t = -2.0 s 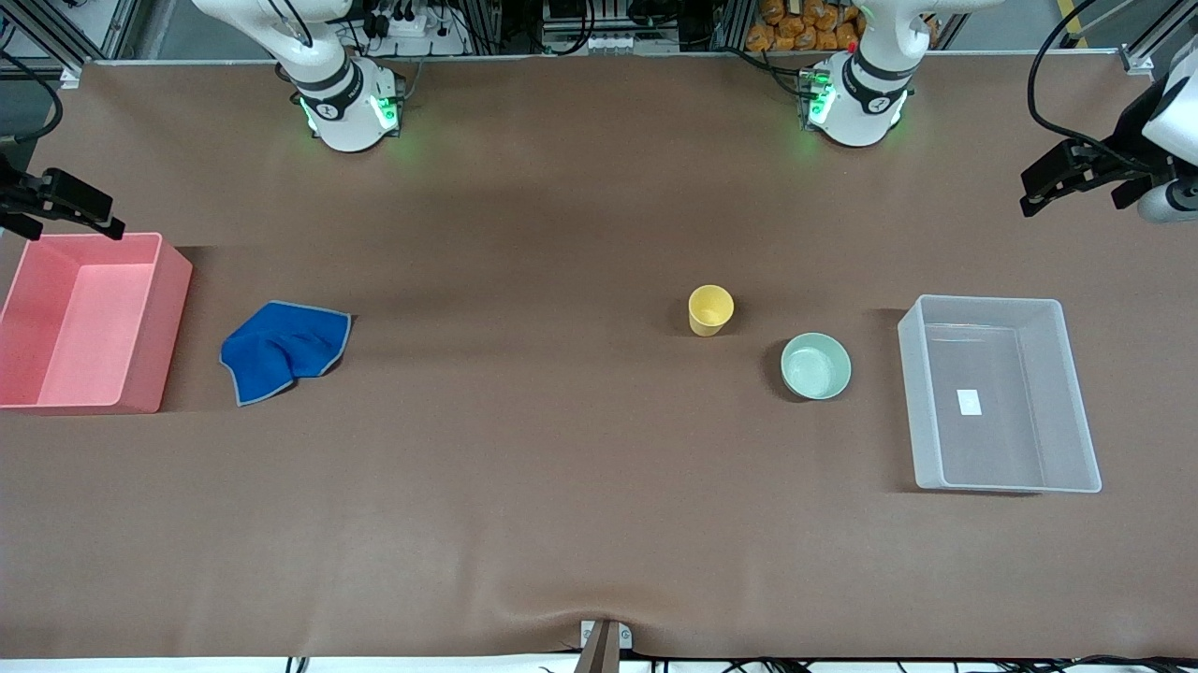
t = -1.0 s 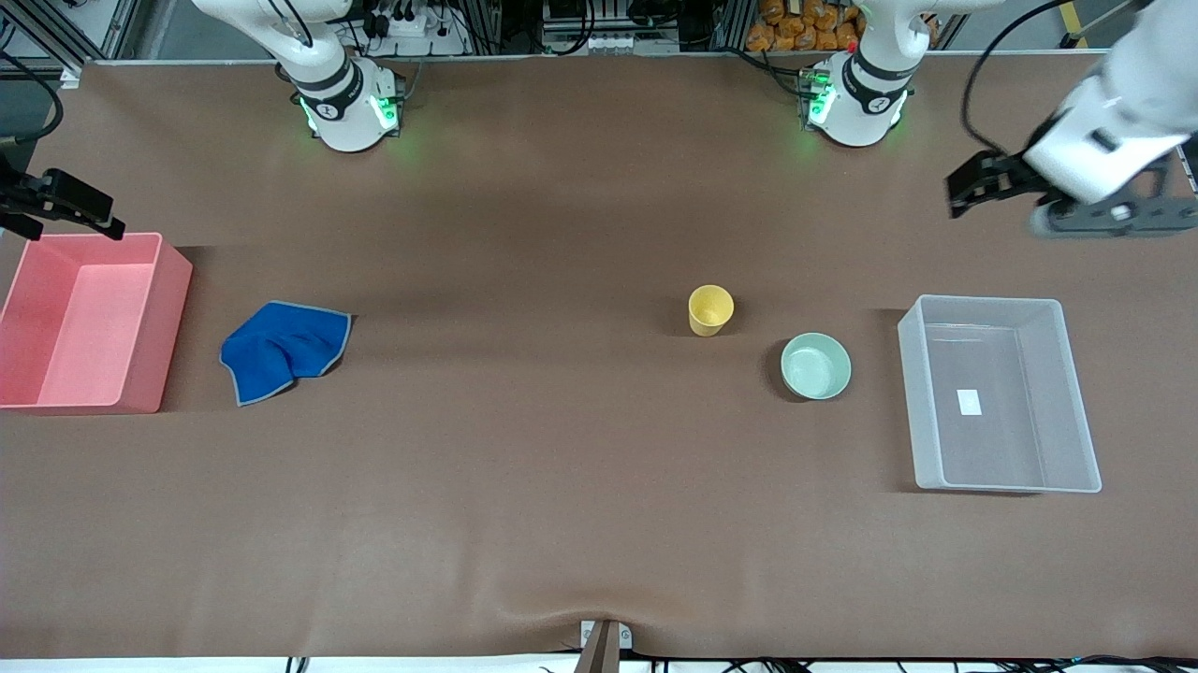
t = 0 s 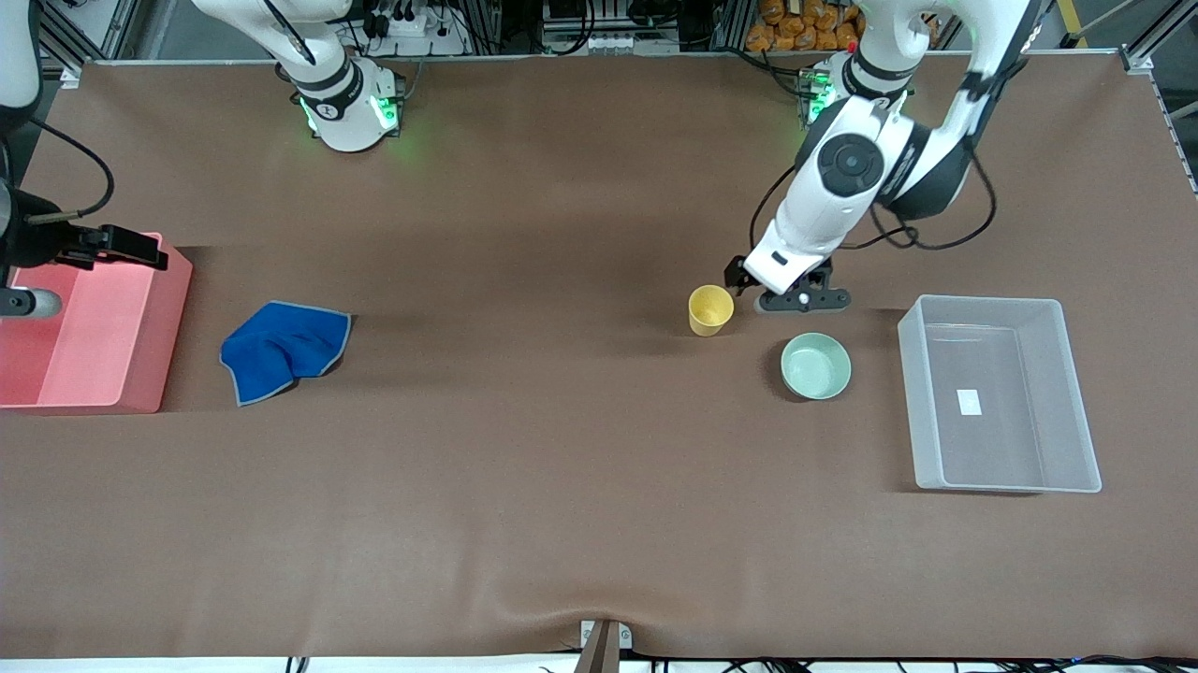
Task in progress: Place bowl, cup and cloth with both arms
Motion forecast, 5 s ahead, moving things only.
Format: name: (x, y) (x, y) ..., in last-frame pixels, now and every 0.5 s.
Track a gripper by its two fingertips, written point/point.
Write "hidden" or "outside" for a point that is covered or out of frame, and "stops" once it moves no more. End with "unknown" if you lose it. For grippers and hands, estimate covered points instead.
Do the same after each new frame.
yellow cup: (709, 310) (709, 310) (710, 312) (756, 322) (870, 337) (953, 351) (975, 354) (958, 349) stops
blue cloth: (283, 348) (283, 348) (283, 348) (283, 348) (283, 348) (283, 348) (283, 348) (285, 348) (285, 348) (274, 346) (239, 331)
robot's left gripper: (741, 290)/(794, 288) (710, 306)/(752, 303) (722, 308)/(730, 308) (756, 319)/(757, 319) (922, 338)/(924, 338) (1026, 349)/(1027, 349) (1002, 359)/(1004, 359) (977, 353)/(980, 353) (976, 360)/(1010, 363) (1027, 335)/(1099, 343) (1101, 268)/(1196, 276)
robot's right gripper: (96, 262)/(163, 261) (149, 278)/(209, 278) (170, 300)/(225, 301) (194, 329)/(246, 327) (221, 343)/(270, 338) (246, 340)/(292, 335) (255, 337)/(294, 333) (274, 333)/(278, 333) (272, 335)/(274, 335) (251, 321)/(252, 321) (213, 299)/(214, 299)

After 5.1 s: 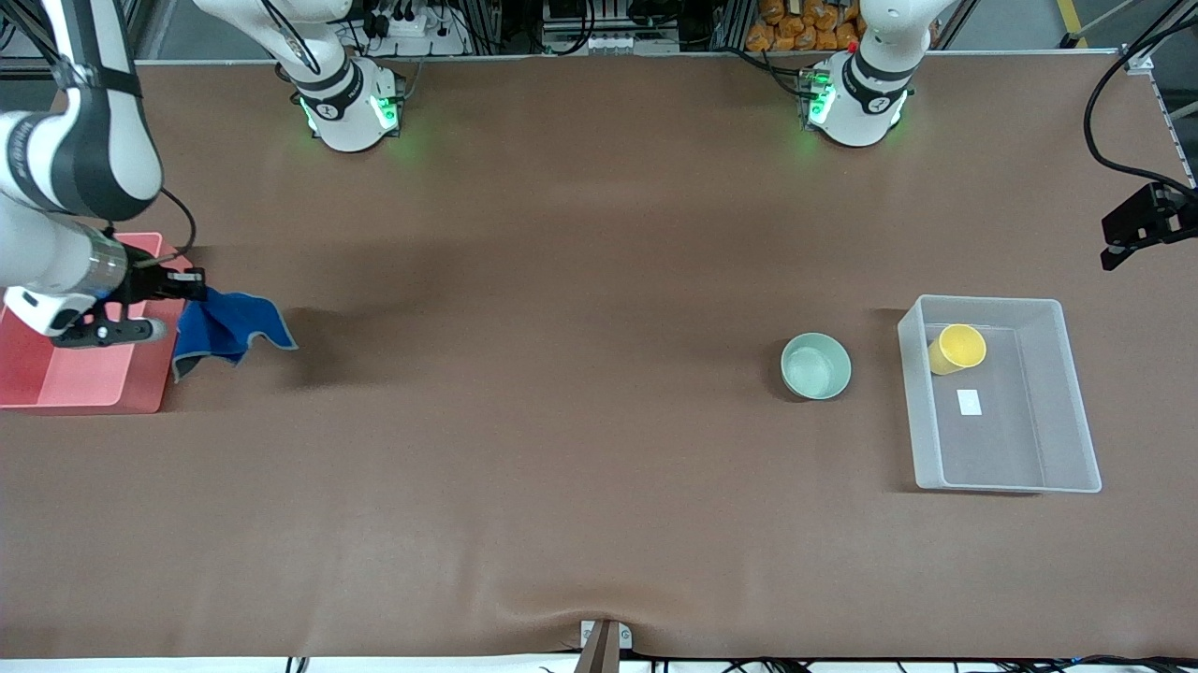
pale green bowl: (816, 366) (816, 366) (816, 366) (816, 366) (816, 366) (816, 366) (816, 366) (816, 366) (819, 374) (877, 384) (947, 390)
blue cloth: (230, 327) (161, 314) (57, 291) (30, 299) (30, 311) (31, 322) (36, 328) (40, 332) (49, 336) (69, 340) (80, 342)
robot's left gripper: (1107, 265)/outside (1073, 256)/(1170, 260) (1057, 237)/(1146, 241) (1035, 214)/(1120, 219) (960, 255)/(1033, 261) (882, 307)/(943, 310) (830, 349)/(881, 351) (825, 361)/(855, 361) (841, 371)/(842, 371) (910, 381)/(912, 381) (999, 394)/(1000, 395)
robot's right gripper: (201, 294)/(203, 294) (120, 278)/(121, 278) (4, 255)/(6, 255) outside outside outside outside/(2, 300) (13, 300)/(15, 300) (15, 304)/(17, 304) (36, 309)/(38, 309) (54, 319)/(56, 318)

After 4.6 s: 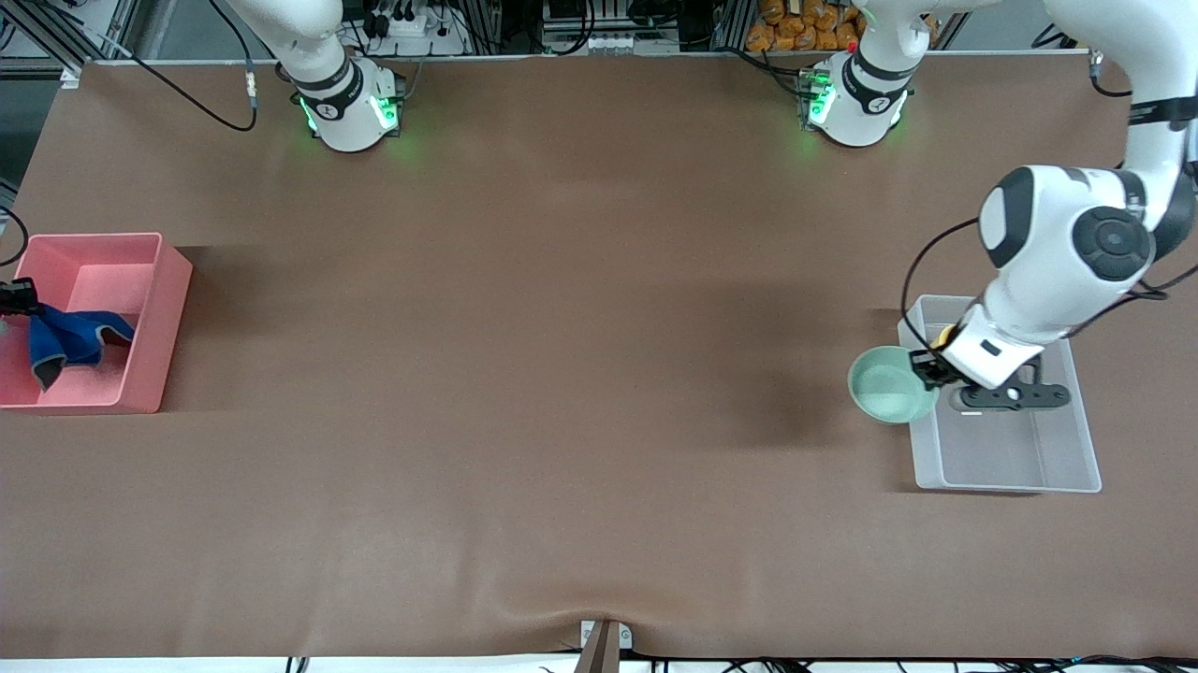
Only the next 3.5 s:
pale green bowl: (893, 385) (961, 391) (992, 399) (992, 408) (992, 416) stops
robot's left gripper: (929, 386)/(930, 386) (1012, 397)/(1014, 397) (1024, 410)/(1025, 410) (1014, 422)/(1034, 424) (1026, 404)/(1086, 410) (1005, 337)/(1071, 337) (994, 285)/(1067, 284) (989, 258)/(1065, 256)
robot's right gripper: (40, 311)/(42, 311) (57, 321)/(59, 321) (74, 324)/(75, 324) (86, 328)/(88, 328) (58, 337)/(80, 329) outside/(46, 331) (62, 350)/(129, 339) (118, 296)/(187, 295)

